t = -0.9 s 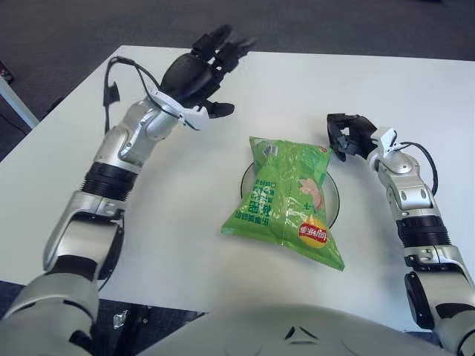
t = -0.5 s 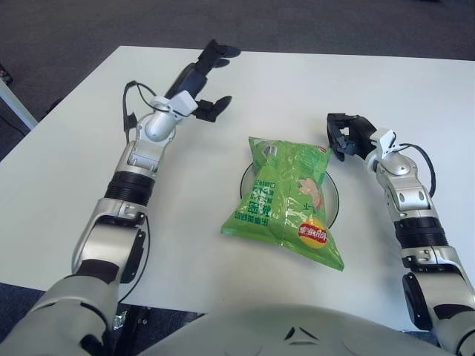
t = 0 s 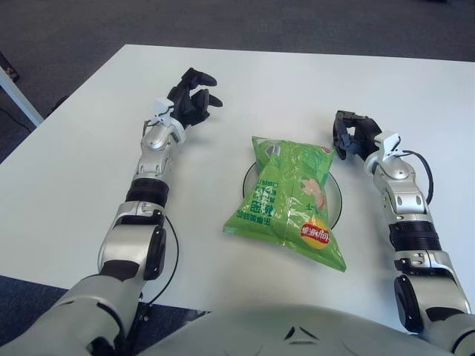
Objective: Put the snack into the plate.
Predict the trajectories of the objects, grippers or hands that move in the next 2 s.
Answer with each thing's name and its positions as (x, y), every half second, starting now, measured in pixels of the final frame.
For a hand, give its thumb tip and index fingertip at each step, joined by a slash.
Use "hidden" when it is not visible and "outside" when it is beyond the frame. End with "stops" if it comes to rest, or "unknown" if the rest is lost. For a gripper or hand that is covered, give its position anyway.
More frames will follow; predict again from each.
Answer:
left robot hand: (206, 90)/(216, 83) (206, 98)/(215, 96) (203, 103)/(214, 101) (198, 109)/(206, 106) (196, 116)/(202, 111)
right robot hand: (347, 136)/(336, 144) (352, 136)/(341, 144) (360, 139)/(350, 144) (364, 139)/(353, 144) (366, 140)/(355, 144)

